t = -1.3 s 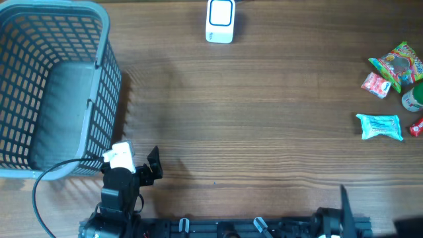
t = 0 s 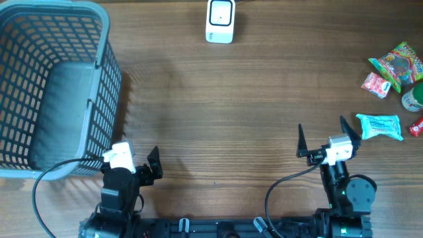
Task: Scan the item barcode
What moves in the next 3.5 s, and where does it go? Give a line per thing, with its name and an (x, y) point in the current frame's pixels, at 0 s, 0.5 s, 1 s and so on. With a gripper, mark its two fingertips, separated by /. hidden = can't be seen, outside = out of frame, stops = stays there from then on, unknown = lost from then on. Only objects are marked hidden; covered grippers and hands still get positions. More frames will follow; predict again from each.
robot's left gripper: (123, 153)/(155, 149) (123, 154)/(155, 149) (123, 154)/(155, 149) (123, 154)/(155, 149) (102, 128)/(137, 120) (100, 130)/(135, 123) (105, 127)/(141, 125) (107, 127)/(143, 125)

